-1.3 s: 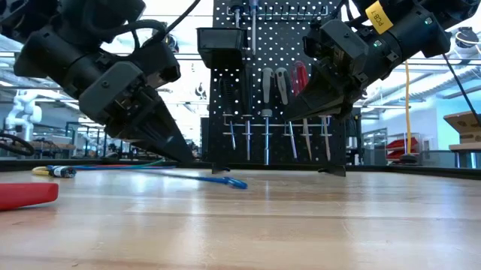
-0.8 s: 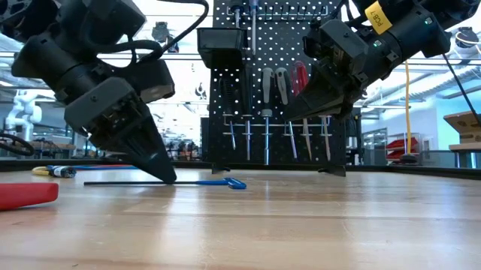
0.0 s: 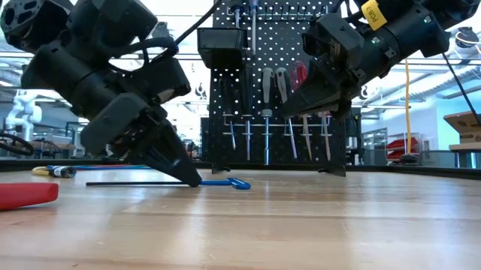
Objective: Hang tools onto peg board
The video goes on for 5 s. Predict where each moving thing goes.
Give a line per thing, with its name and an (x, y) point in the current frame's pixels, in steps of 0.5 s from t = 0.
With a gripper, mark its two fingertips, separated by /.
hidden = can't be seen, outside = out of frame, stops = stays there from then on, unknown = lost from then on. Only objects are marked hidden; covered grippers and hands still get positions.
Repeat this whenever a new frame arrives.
blue T-handle hex key: (171, 184) (176, 172) (181, 160) (189, 144) (212, 111) (235, 100) (248, 77) hidden hidden hidden hidden
robot's left gripper: (190, 197)/(188, 201) (183, 204)/(183, 204) (202, 150)/(202, 150) (207, 143)/(207, 143) (233, 100)/(233, 100) (237, 89)/(237, 89) (236, 88)/(236, 88) (200, 47)/(200, 47) (184, 1)/(184, 1) (179, 7)/(179, 7) (168, 8)/(168, 7)
robot's right gripper: (280, 112)/(280, 112) (280, 112)/(280, 112) (281, 115)/(281, 115) (289, 118)/(289, 118) (265, 150)/(266, 150) (237, 57)/(238, 68) (238, 62)/(238, 62) outside outside outside outside

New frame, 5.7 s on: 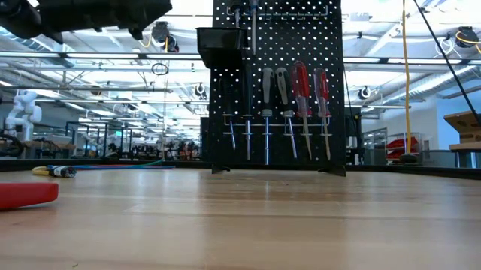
robot's left gripper: (172, 8)/(171, 2) outside outside outside outside outside outside stops
robot's right gripper: outside outside outside (264, 2)/(264, 2) (263, 9)/(263, 10) (263, 10)/(264, 11) (261, 9)/(266, 13) (264, 13)/(269, 17) (271, 13)/(275, 15) (272, 16)/(275, 17) (269, 12)/(279, 17)

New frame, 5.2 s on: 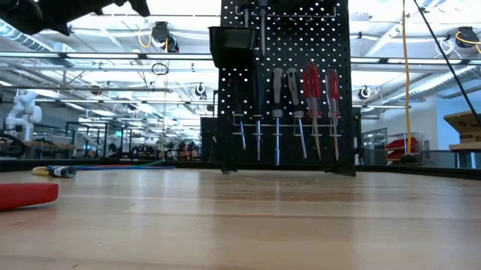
robot's right gripper: (270, 11)/(280, 17) (270, 12)/(279, 17) (269, 11)/(279, 16) (269, 11)/(278, 16) (269, 11)/(278, 16) (269, 9)/(278, 14) (269, 6)/(278, 11) (271, 4)/(280, 9) (270, 2)/(279, 7) (271, 2)/(280, 6) (274, 3)/(284, 8)

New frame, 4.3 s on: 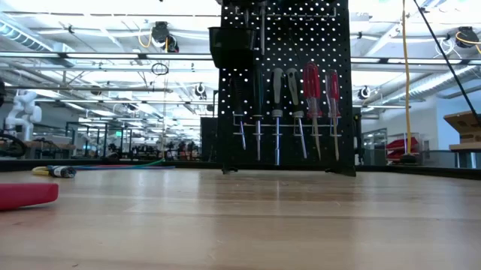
blue T-handle hex key: hidden hidden hidden (275, 10) (275, 12) (276, 14) (276, 14) (278, 16) (279, 19) (280, 15) (280, 9)
black pegboard: (286, 83) (286, 83) (286, 83) (286, 83) (286, 83) (289, 83) (290, 83) (292, 84) stops
robot's right gripper: (270, 2)/(280, 7) (274, 3)/(284, 7) (274, 7)/(284, 11) (276, 7)/(286, 11) (276, 8)/(286, 13) (280, 12)/(290, 16) (283, 6)/(292, 11) (286, 7)/(290, 9) (288, 7)/(289, 8) (286, 1)/(287, 1) outside

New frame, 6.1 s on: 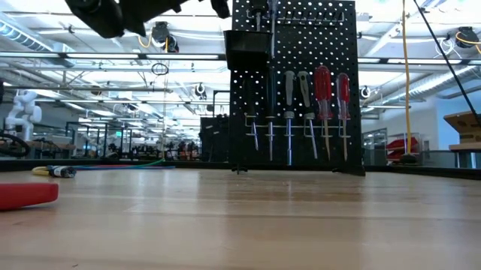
robot's left gripper: outside outside outside outside outside outside (301, 15)/(301, 15) (292, 19)/(292, 19) (288, 25)/(288, 25) (285, 31)/(285, 31) (285, 38)/(285, 38)

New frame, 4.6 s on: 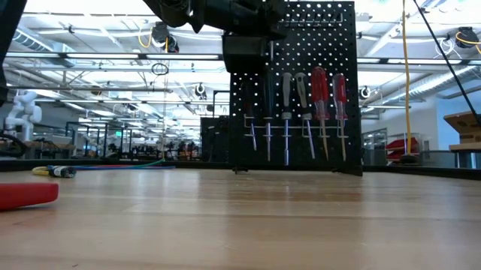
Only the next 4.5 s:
robot's left gripper: (284, 32)/(284, 32) (285, 39)/(285, 39) (284, 40)/(287, 38) (284, 40)/(287, 38) (279, 42)/(286, 38) (272, 23)/(279, 17) outside outside (154, 8)/outside (17, 87)/outside

